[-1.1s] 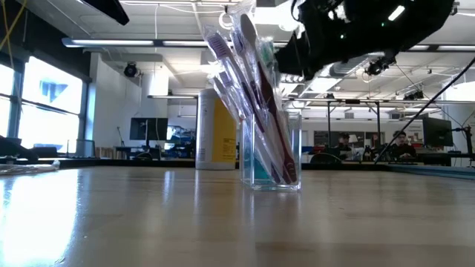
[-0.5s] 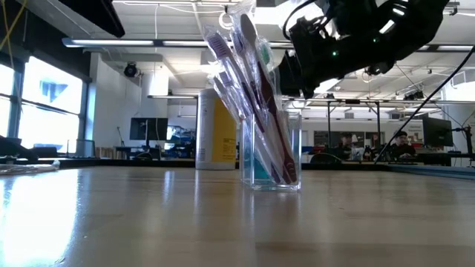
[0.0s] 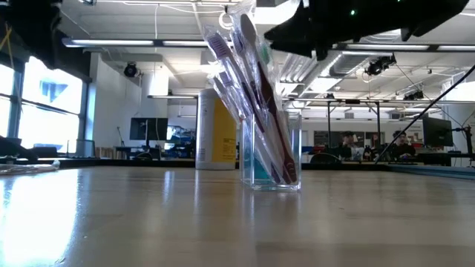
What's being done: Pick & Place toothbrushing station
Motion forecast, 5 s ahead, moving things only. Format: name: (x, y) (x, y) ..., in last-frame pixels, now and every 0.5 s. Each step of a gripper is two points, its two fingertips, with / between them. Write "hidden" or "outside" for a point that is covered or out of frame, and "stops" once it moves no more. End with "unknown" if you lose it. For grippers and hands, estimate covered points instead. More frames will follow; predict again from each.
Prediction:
plastic-wrapped purple toothbrush: (21, 168) (21, 168) (21, 168) (21, 168) (21, 168) (23, 168) (26, 168) (79, 142) (128, 50) hidden hidden
robot's left gripper: (59, 70)/(58, 70) (20, 111)/(25, 115) (21, 141)/(27, 144) (17, 147)/(24, 151) (17, 163)/(24, 167) outside/(4, 177) (17, 173)/(17, 174) (91, 141)/(91, 141) (132, 52)/(132, 52) outside outside
robot's right gripper: (263, 40)/(269, 49) (270, 11)/(272, 25) (271, 10)/(273, 24) (271, 12)/(273, 26) (274, 11)/(275, 25) (274, 11)/(275, 25) (274, 10)/(275, 25) (275, 9)/(275, 23) outside/(280, 13) outside outside

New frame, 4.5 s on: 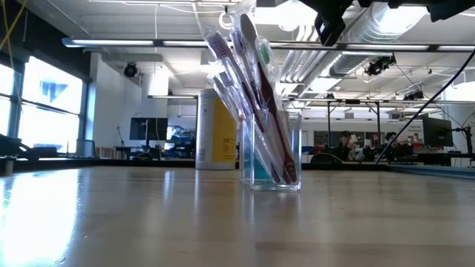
plastic-wrapped purple toothbrush: hidden hidden hidden hidden hidden hidden hidden hidden hidden (272, 59) (273, 91)
robot's left gripper: outside outside outside outside outside outside outside outside outside outside (116, 2)/outside
robot's right gripper: outside outside outside outside outside outside outside outside outside (278, 16)/(278, 16) (267, 68)/(267, 68)

